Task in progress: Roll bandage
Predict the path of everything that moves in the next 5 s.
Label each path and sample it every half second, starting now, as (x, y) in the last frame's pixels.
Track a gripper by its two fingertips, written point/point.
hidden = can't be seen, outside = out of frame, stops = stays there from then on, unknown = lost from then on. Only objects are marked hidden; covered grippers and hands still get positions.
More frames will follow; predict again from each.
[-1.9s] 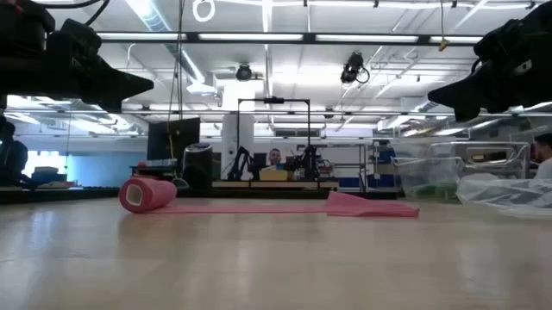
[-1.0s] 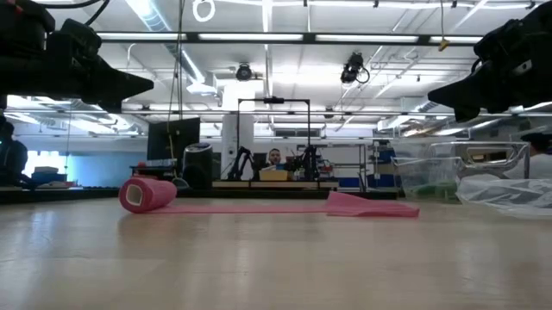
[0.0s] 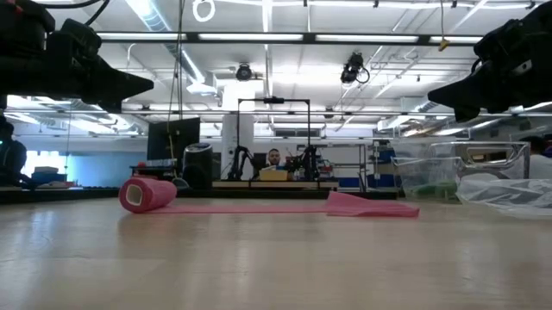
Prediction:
robot's right gripper: (428, 98)/(428, 99) (431, 43)/(431, 43) (435, 48)/(431, 51) (392, 79)/(387, 83) (382, 174)/(375, 174) (370, 202)/(366, 198) (379, 207)/(375, 204) (379, 209)/(374, 206) (378, 208)/(375, 206) (379, 210)/(374, 207) (384, 208)/(383, 208)

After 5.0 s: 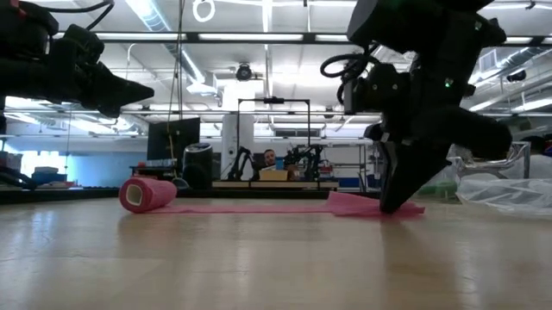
pink bandage roll: (262, 203) (280, 194) (272, 191) (261, 199) (257, 203) (257, 203) (257, 203) (257, 203) (264, 203) (267, 203) (272, 203)
robot's left gripper: (152, 94)/(152, 94) (152, 94)/(152, 94) (152, 95)/(152, 94) (154, 97)/(152, 95) (151, 91)/(147, 85) (130, 70)/(120, 61) (116, 115)/(107, 104) (132, 158)/(131, 157) (158, 181)/(158, 181) (206, 158)/(206, 158) (150, 166)/(149, 166)
robot's right gripper: (384, 208)/(383, 208) (359, 153)/(359, 153) (370, 150)/(370, 150) (405, 174)/(406, 173) (404, 178)/(408, 170) (383, 178)/(387, 169) (354, 162)/(357, 157) (344, 150)/(345, 148) (340, 146)/(340, 145) stops

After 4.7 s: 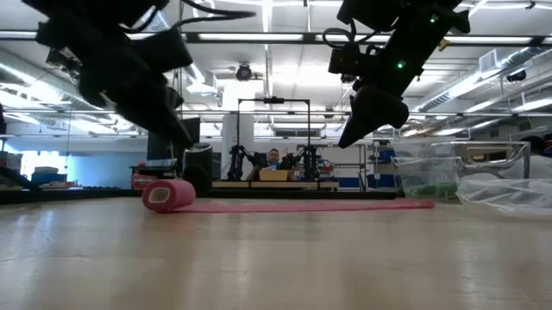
pink bandage roll: (268, 203) (274, 203) (280, 202) (279, 202) (279, 202) (279, 202) (279, 202) (280, 202) (280, 202) (277, 200) (257, 172)
robot's left gripper: (187, 145)/(187, 145) (153, 181)/(153, 181) (188, 180)/(188, 180) (217, 149)/(217, 149) (189, 114)/(189, 114) (150, 124)/(150, 124) (141, 160)/(140, 159) (166, 200)/(173, 192) (172, 199)/(183, 193) (178, 198)/(182, 197) (189, 158)/(189, 158)
robot's right gripper: (340, 145)/(340, 145) (340, 144)/(340, 144) (340, 144)/(340, 144) (337, 141)/(337, 141) (247, 83)/(247, 84) (203, 158)/(203, 158) (235, 196)/(235, 196) (230, 191)/(230, 191) (226, 187)/(226, 187) (223, 185)/(223, 185) (249, 130)/(250, 130)

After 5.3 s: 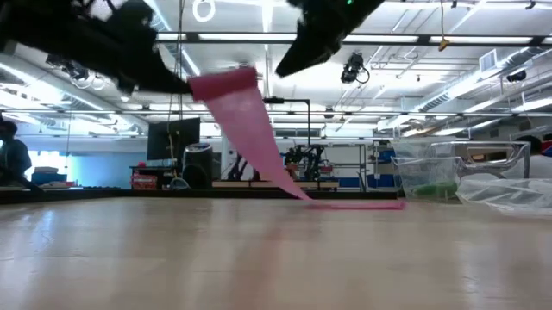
pink bandage roll: (252, 127) (255, 105) (256, 90) (259, 86) (266, 86) (267, 82) (267, 81) (277, 71) (263, 56) (261, 54) (263, 48)
robot's left gripper: (194, 89)/(194, 89) (192, 51)/(192, 51) (195, 41)/(195, 40) (202, 34)/(202, 33) (208, 35)/(209, 35) (212, 20)/(212, 20) (207, 29)/(208, 25) outside outside outside outside
robot's right gripper: (278, 71)/(279, 73) (263, 8)/(264, 14) (260, 2)/(261, 8) outside outside/(261, 5) (263, 7)/(263, 11) (266, 8)/(266, 9) outside outside stops

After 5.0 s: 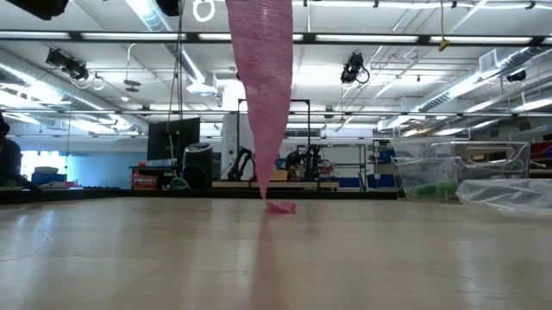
pink bandage roll: (263, 48) (264, 46) (262, 53) (248, 47) (260, 44) (260, 37) (252, 34) (244, 31) (248, 53) (244, 62) (265, 77)
robot's left gripper: outside outside outside outside outside outside outside (217, 11)/(217, 11) (208, 78)/(208, 78) (208, 93)/(209, 93) (240, 119)/(240, 119)
robot's right gripper: outside outside outside/(303, 5) (309, 69)/(306, 80) (293, 110)/(293, 120) (274, 120)/(267, 135) (262, 113)/(261, 114) (277, 38)/(276, 38) outside outside outside

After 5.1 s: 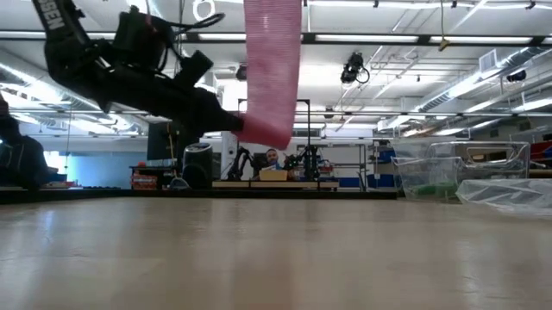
pink bandage roll: (270, 80) (294, 71) (307, 48) (308, 42) (313, 9) (311, 4) (298, 35) (261, 35) (248, 18) (248, 11) (245, 9)
robot's left gripper: (246, 125)/(247, 126) (270, 106)/(271, 106) (278, 85)/(277, 85) (277, 72)/(277, 71) outside outside outside outside outside outside outside
robot's right gripper: outside outside outside outside outside outside/(265, 11) outside/(282, 14) (320, 12)/(317, 32) (291, 11)/(286, 39) (253, 41)/(255, 60) (250, 26)/(250, 27)

